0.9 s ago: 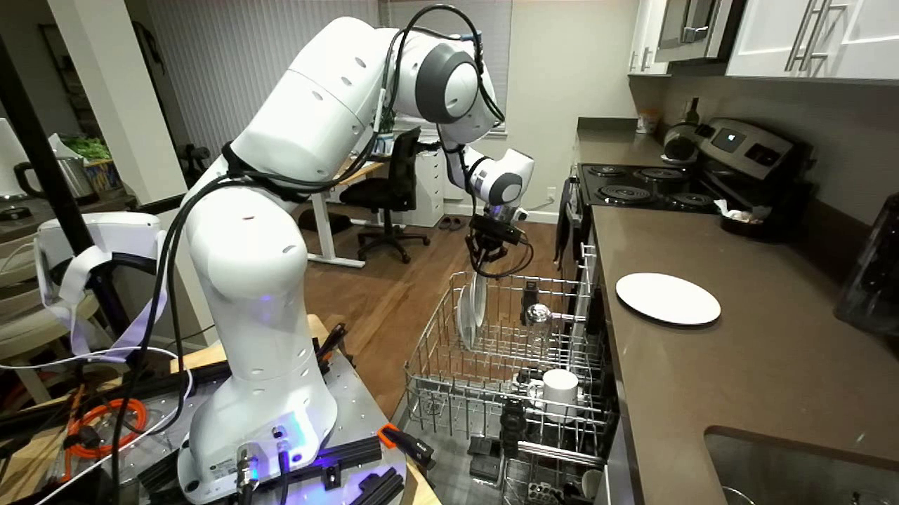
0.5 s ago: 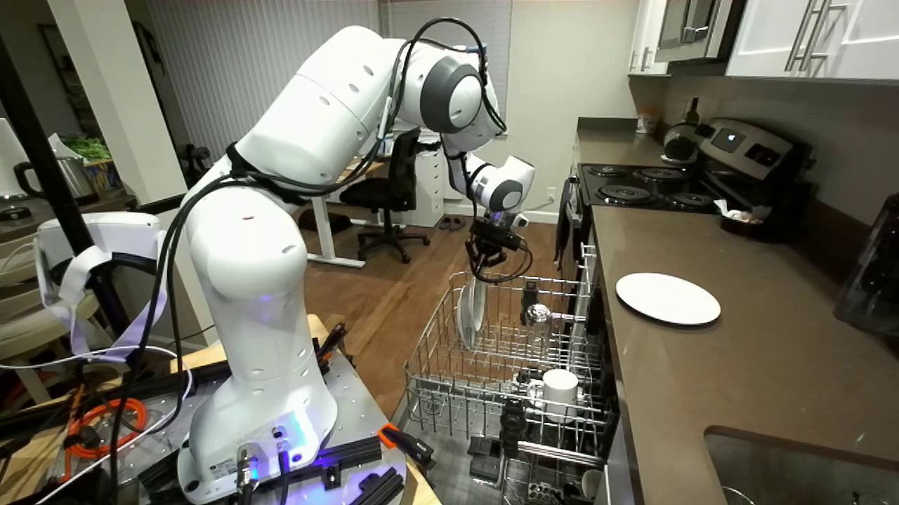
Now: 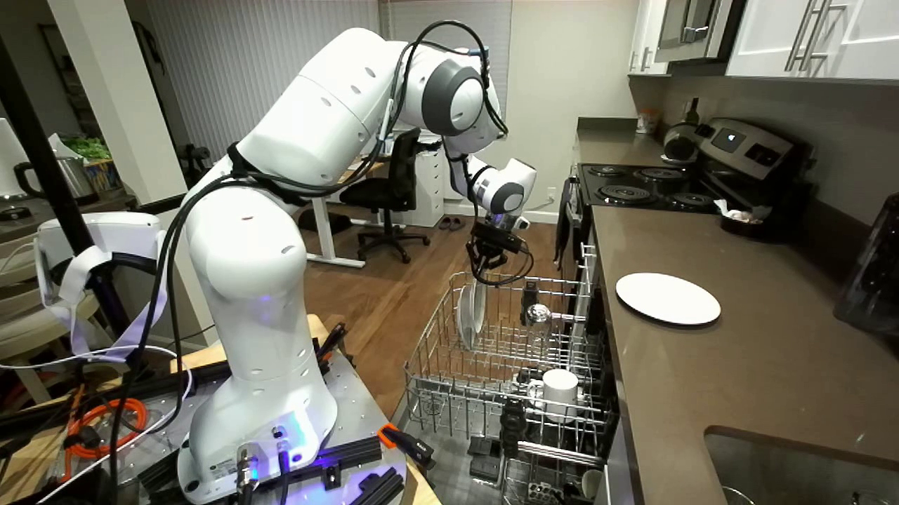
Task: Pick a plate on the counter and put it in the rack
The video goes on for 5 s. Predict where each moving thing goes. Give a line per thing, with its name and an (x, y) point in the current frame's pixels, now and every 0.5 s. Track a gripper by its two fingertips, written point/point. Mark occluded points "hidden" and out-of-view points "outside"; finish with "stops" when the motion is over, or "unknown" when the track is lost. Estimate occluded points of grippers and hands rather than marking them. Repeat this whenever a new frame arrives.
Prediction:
gripper: (477, 277)/(476, 276) (477, 277)/(475, 277) (476, 276)/(475, 276) (477, 274)/(476, 274) (478, 280)/(476, 279) (477, 291)/(475, 290) (478, 295)/(477, 294) (480, 295)/(478, 294) (479, 293)/(474, 291) (480, 291)/(470, 286) (477, 281)/(470, 277)

